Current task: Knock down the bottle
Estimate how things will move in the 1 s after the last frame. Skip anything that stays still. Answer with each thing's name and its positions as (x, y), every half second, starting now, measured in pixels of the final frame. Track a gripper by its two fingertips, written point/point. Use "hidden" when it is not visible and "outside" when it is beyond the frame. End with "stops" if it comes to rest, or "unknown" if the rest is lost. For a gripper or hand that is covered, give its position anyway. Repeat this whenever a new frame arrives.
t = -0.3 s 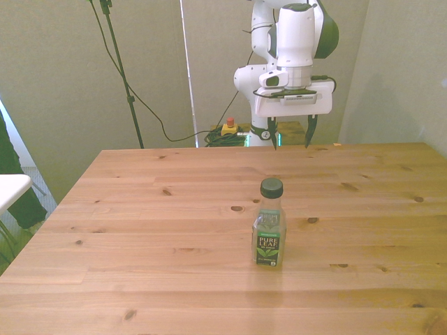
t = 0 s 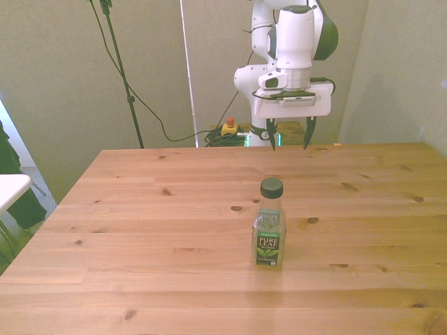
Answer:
robot gripper: (274, 151)/(305, 149) (261, 149)/(291, 150) (261, 171)/(277, 172)

